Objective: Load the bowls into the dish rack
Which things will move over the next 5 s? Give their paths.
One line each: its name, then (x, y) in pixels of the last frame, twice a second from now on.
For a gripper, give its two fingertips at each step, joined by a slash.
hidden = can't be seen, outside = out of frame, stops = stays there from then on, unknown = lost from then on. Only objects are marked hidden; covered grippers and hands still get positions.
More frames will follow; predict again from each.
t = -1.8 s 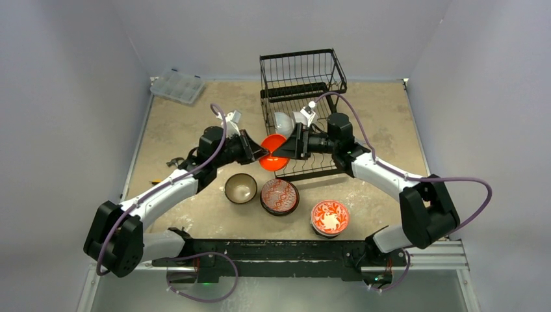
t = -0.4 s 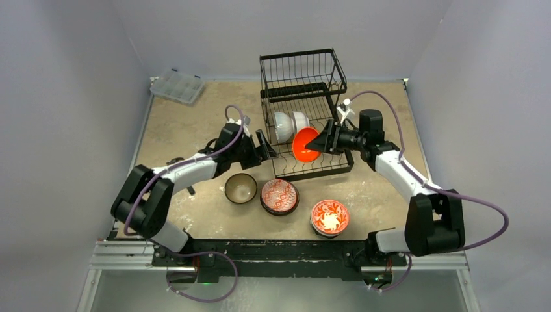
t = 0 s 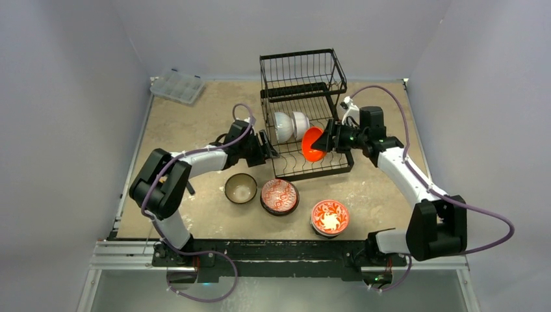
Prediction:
plain orange bowl: (314, 144) (321, 141) (320, 140) (318, 137) (318, 133) (317, 129) (317, 126) (315, 129) (313, 131) (311, 133) (309, 138)
larger white bowl: (283, 127) (282, 127) (279, 129) (275, 132) (275, 132) (275, 132) (275, 132) (275, 132) (275, 132) (275, 132) (271, 133)
smaller white bowl: (300, 125) (300, 126) (296, 129) (294, 131) (294, 131) (294, 131) (294, 131) (294, 131) (294, 131) (294, 131) (288, 133)
robot's left gripper: (267, 161)/(279, 156) (270, 158)/(275, 156) (263, 163)/(266, 161) (255, 155)/(273, 147) (245, 128)/(264, 123) (237, 113)/(260, 113) (228, 124)/(252, 124) (230, 129)/(253, 129) stops
robot's right gripper: (312, 146)/(323, 146) (318, 143)/(331, 143) (316, 140)/(329, 139) (315, 140)/(329, 138) (318, 138)/(332, 137) (311, 131)/(327, 130) (311, 125)/(327, 125) (308, 130)/(324, 129) (307, 128)/(323, 128) (308, 138)/(323, 136) (319, 137)/(323, 137)

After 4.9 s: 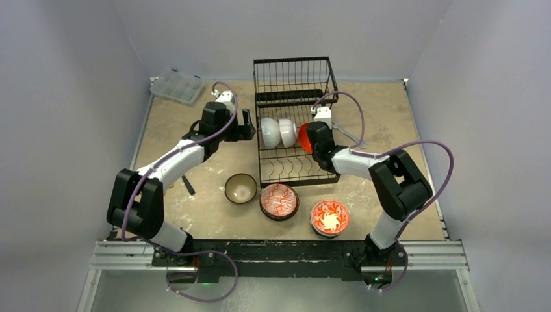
plain orange bowl: (309, 138) (310, 138) (310, 133) (296, 146) (292, 152) (289, 153) (273, 151) (279, 155) (281, 161) (283, 163) (291, 157)
robot's left gripper: (233, 131)/(255, 131) (234, 131)/(256, 131) (244, 129)/(263, 130) (280, 149)/(293, 152) (279, 157)/(289, 157) (282, 157)/(285, 157) (270, 157)/(272, 156) (279, 160)/(280, 160) (282, 166)/(283, 166) (280, 167)/(282, 167) (264, 161)/(274, 159)
robot's right gripper: (320, 138)/(323, 137) (320, 137)/(325, 137) (319, 133)/(324, 133) (301, 147)/(306, 146) (294, 153)/(298, 153) (290, 155)/(300, 154) (286, 160)/(300, 159) (281, 164)/(289, 162) (281, 161)/(287, 158) (282, 161)/(289, 160) (290, 158)/(299, 158)

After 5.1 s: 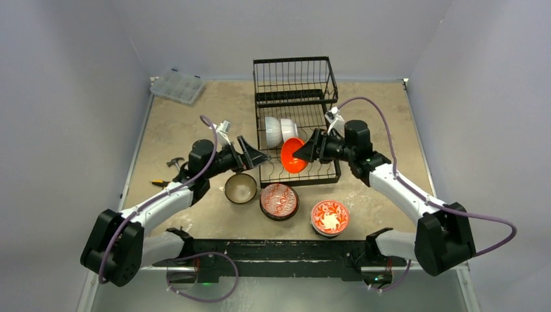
plain orange bowl: (294, 155) (306, 145) (310, 137) (314, 130) (313, 128) (314, 134) (310, 134) (308, 133) (306, 130) stops
robot's left gripper: (257, 160)/(270, 156) (239, 141)/(258, 139) (231, 137)/(253, 136) (224, 140)/(246, 138) stops
robot's right gripper: (294, 154)/(303, 154) (303, 144)/(315, 145) (309, 128)/(324, 129) (310, 126)/(325, 125) (306, 126)/(322, 125) (308, 135)/(324, 133) (304, 136)/(320, 134) (305, 132)/(321, 131) (303, 129)/(319, 128) (304, 130)/(320, 129) (303, 131)/(325, 130)

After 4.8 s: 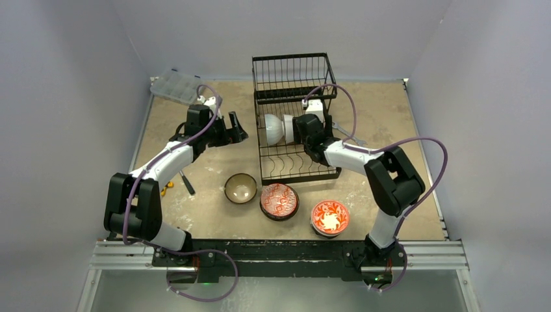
dark-rimmed beige bowl: (241, 188) (241, 188) (241, 188) (241, 188) (241, 188) (242, 186) (240, 173) (242, 158) (260, 151) (269, 151) (269, 151)
robot's left gripper: (227, 139)/(247, 135) (227, 138)/(247, 135) (227, 141)/(247, 138) (216, 175)/(237, 167) (220, 196)/(237, 188) (230, 193)/(235, 191) (228, 189)/(229, 189) (231, 161)/(233, 161) (262, 157)/(263, 157) (264, 153)/(264, 152) (264, 153)/(265, 153)
robot's right gripper: (302, 133)/(324, 131) (301, 126)/(326, 126) (306, 138)/(330, 139) (303, 147)/(323, 148) (300, 147)/(319, 147) (297, 147)/(315, 148) (295, 144)/(311, 144) (291, 147)/(304, 145) (282, 149)/(289, 147) (271, 157)/(276, 156) (270, 158)/(276, 156)

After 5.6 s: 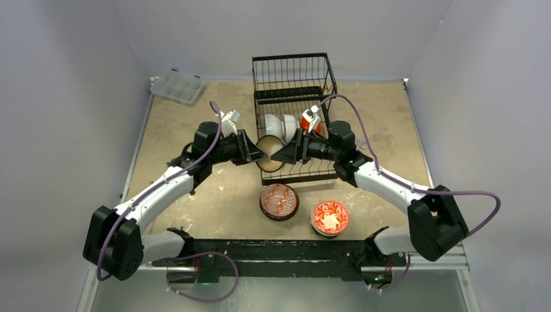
dark-rimmed beige bowl: (270, 153) (280, 152) (292, 148) (307, 144) (320, 145) (326, 144) (329, 146) (329, 149) (327, 152) (324, 154) (322, 154)
robot's left gripper: (264, 156)/(267, 155) (257, 154)/(271, 152) (253, 159)/(269, 156) (255, 171)/(266, 167) (266, 167)/(269, 166) (263, 166)/(272, 163) (230, 145)/(251, 139) (210, 139)/(234, 136) (206, 145)/(233, 145) (209, 147)/(235, 148) (211, 148)/(236, 150)
robot's right gripper: (271, 157)/(278, 155) (274, 162)/(282, 161) (291, 150)/(302, 150) (304, 148)/(319, 147) (314, 148)/(331, 147) (318, 148)/(336, 146) (321, 149)/(339, 146) (323, 152)/(341, 149) (320, 155)/(337, 152) (315, 156)/(332, 152) (314, 153)/(337, 149)

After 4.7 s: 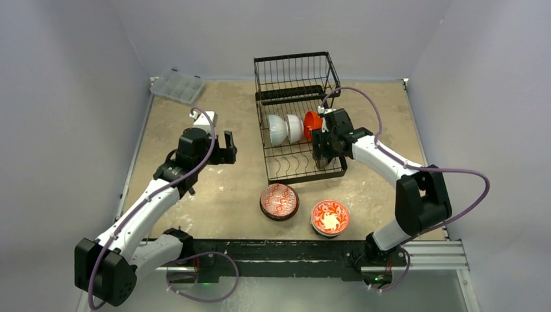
finely patterned red bowl: (279, 200) (279, 200) (279, 200) (279, 200) (279, 200) (279, 201) (279, 199) (278, 175) (277, 156) (275, 143) (275, 142)
robot's left gripper: (210, 148)/(236, 149) (212, 149)/(238, 151) (228, 155)/(250, 159) (252, 180)/(267, 184) (262, 192)/(272, 196) (267, 192)/(268, 192) (267, 190)/(268, 190) (266, 169)/(267, 169) (264, 153)/(265, 152) (263, 138)/(263, 138) (263, 138)/(264, 138)
robot's right gripper: (315, 156)/(331, 152) (315, 150)/(339, 146) (310, 141)/(334, 138) (305, 141)/(328, 137) (304, 144)/(326, 140) (304, 143)/(326, 139) (303, 144)/(324, 139) (298, 144)/(318, 140) (289, 145)/(303, 144) (286, 145)/(292, 147) (280, 147)/(283, 149)

